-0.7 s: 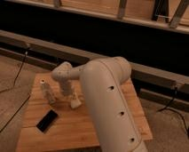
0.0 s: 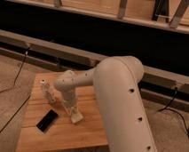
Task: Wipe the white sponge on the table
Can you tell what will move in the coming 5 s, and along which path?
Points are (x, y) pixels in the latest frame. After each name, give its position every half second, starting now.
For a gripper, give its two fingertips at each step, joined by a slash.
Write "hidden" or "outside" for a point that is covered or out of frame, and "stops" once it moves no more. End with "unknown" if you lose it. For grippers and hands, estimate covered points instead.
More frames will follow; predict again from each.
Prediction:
white sponge: (76, 116) (82, 114) (88, 112) (94, 110) (84, 110) (80, 112) (91, 115) (94, 117) (84, 122) (77, 126) (82, 129)
robot's right gripper: (71, 116)/(74, 114) (80, 116)/(83, 114) (89, 111)/(92, 110) (90, 108)/(93, 107) (79, 109)/(82, 108) (76, 110)/(79, 109) (86, 113)/(90, 112) (90, 115)/(93, 114) (78, 121)/(81, 119) (69, 126)/(73, 124) (80, 129)/(84, 128)

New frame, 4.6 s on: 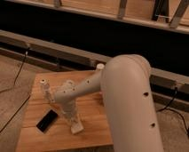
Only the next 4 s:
white sponge: (76, 127) (83, 129) (90, 131) (95, 132) (90, 122) (85, 113) (84, 110) (84, 108) (84, 108)
robot's right gripper: (70, 126)/(73, 125) (83, 129)/(86, 128) (93, 131)/(96, 130) (95, 126)/(99, 125) (85, 119)/(89, 117) (79, 111)/(82, 110) (79, 109)/(82, 108) (78, 106)/(82, 105) (74, 108)/(85, 103)

